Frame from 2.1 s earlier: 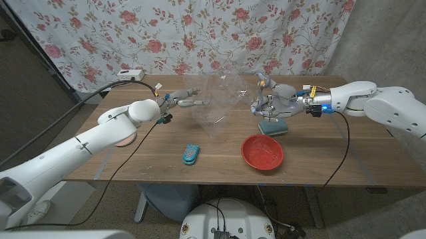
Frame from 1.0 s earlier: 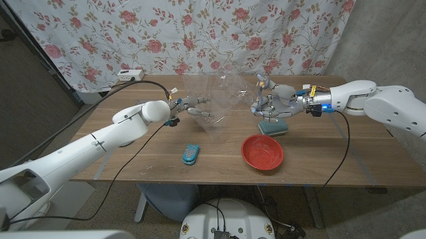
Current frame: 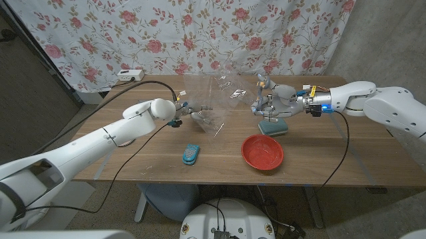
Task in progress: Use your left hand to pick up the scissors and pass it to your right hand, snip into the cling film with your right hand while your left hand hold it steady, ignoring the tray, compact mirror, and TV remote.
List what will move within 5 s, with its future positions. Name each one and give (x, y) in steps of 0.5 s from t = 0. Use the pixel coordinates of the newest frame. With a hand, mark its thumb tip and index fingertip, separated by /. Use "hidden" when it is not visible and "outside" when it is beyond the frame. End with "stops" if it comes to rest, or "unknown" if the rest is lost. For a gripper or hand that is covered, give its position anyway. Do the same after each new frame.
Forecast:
grey-blue handled scissors: (260, 92) (259, 92) (259, 92) (256, 95) (253, 101) (250, 105) (244, 107) (237, 110) (233, 109) stops
clear cling film sheet: (216, 98) (217, 97) (218, 96) (220, 92) (220, 90) stops
left robot hand: (212, 108)/(212, 123) (208, 112)/(210, 122) (206, 114)/(207, 119) (206, 109)/(205, 103) (209, 102)/(207, 96) (212, 101)/(210, 95) (213, 101)/(213, 95) stops
right robot hand: (259, 82)/(253, 109) (258, 81)/(253, 108) (257, 81)/(252, 108) (254, 86)/(250, 110) (250, 92)/(248, 117) (247, 96)/(245, 122) (241, 98)/(240, 125) (234, 100)/(235, 129) (229, 99)/(231, 128) stops

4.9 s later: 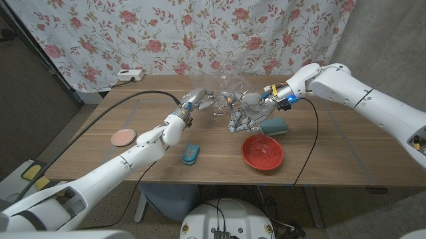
grey-blue handled scissors: (231, 108) (230, 108) (228, 108) (227, 109) (226, 109) (226, 108) (226, 108) (225, 108) (223, 109) stops
left robot hand: (214, 102)/(214, 96) (213, 103)/(213, 97) (211, 103)/(212, 98) (209, 104)/(209, 99) (208, 104)/(208, 99) stops
right robot hand: (227, 98)/(231, 126) (226, 99)/(230, 125) (224, 99)/(229, 125) (223, 100)/(228, 125) (223, 100)/(228, 125) (222, 100)/(227, 124) (222, 101)/(227, 124) (221, 102)/(227, 124) (219, 107)/(226, 124) (221, 115)/(227, 125) (222, 115)/(228, 124)

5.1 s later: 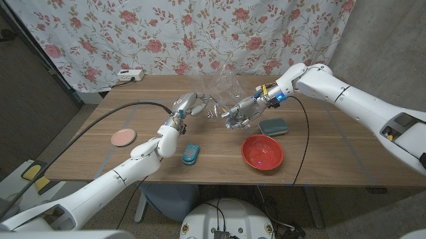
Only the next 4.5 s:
grey-blue handled scissors: (222, 109) (222, 108) (223, 106) (222, 105) (219, 105) (215, 107) (211, 103) (208, 98) (206, 93) (208, 92)
clear cling film sheet: (215, 89) (216, 89) (216, 89) (215, 89) (214, 88) (214, 88) (213, 87) (210, 88) (206, 88) (204, 89)
left robot hand: (206, 105)/(206, 100) (204, 105)/(204, 100) (203, 105)/(204, 100) (203, 105)/(204, 100) (203, 106)/(204, 101) (203, 106)/(203, 102) (200, 107)/(200, 102) (196, 107)/(196, 102) (191, 107)/(191, 102) (189, 107)/(189, 102)
right robot hand: (222, 115)/(228, 124) (224, 113)/(229, 122) (226, 111)/(230, 120) (228, 109)/(232, 119) (230, 112)/(231, 118) (230, 112)/(229, 117) (226, 110)/(225, 115) (223, 105)/(222, 110) (220, 100)/(219, 106) (220, 100)/(220, 106)

